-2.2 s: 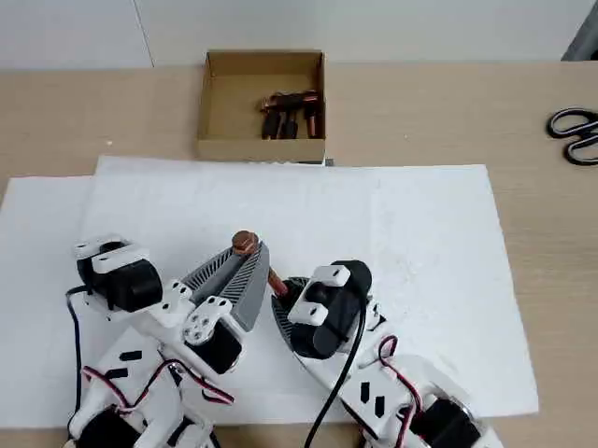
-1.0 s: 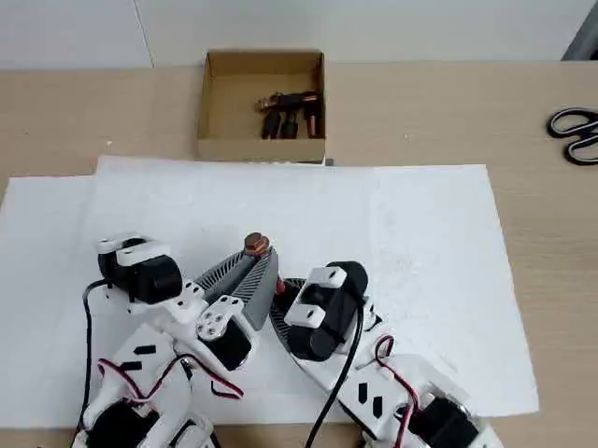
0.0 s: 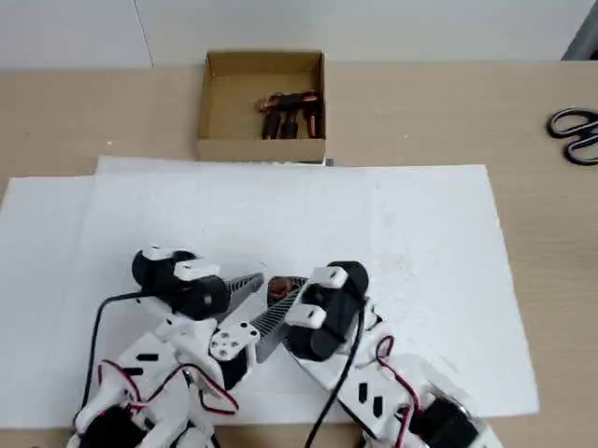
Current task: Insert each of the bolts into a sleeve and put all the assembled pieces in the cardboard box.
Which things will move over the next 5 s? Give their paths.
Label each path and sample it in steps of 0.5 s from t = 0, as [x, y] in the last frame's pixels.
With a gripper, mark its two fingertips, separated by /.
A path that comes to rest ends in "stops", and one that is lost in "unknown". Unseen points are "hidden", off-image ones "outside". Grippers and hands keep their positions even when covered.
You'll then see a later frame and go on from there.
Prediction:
copper hex bolt: [285, 301] [311, 285] [336, 269] [372, 242] hidden hidden [320, 91] hidden hidden hidden [293, 109]
black sleeve: [286, 304] [312, 289] [338, 273] [372, 248] [360, 198] hidden hidden hidden hidden hidden [299, 120]
left gripper: [262, 275]/[304, 287] [217, 266]/[246, 272] [172, 256]/[188, 257] [136, 248]/[147, 251] [146, 248]/[156, 250] [151, 250]/[162, 253] stops
right gripper: [272, 299]/[289, 278] [297, 281]/[317, 265] [322, 264]/[345, 252] [357, 233]/[384, 231] [344, 187]/[369, 183] [321, 133]/[346, 127] [301, 98]/[325, 92] [290, 99]/[315, 94] [283, 100]/[309, 94] [284, 95]/[320, 90] [292, 79]/[329, 75]

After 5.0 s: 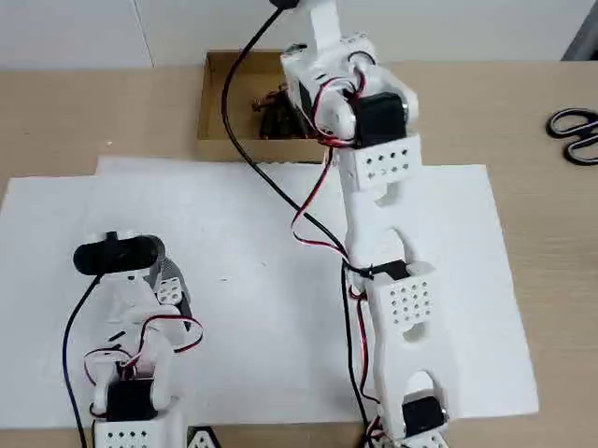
right gripper: [292, 79]/[329, 75] [335, 60]/[376, 59] [396, 47]/[440, 51] [451, 106]/[497, 113] [443, 205]/[479, 210] [427, 263]/[451, 268] [411, 297]/[426, 300] [401, 316]/[415, 319] stops

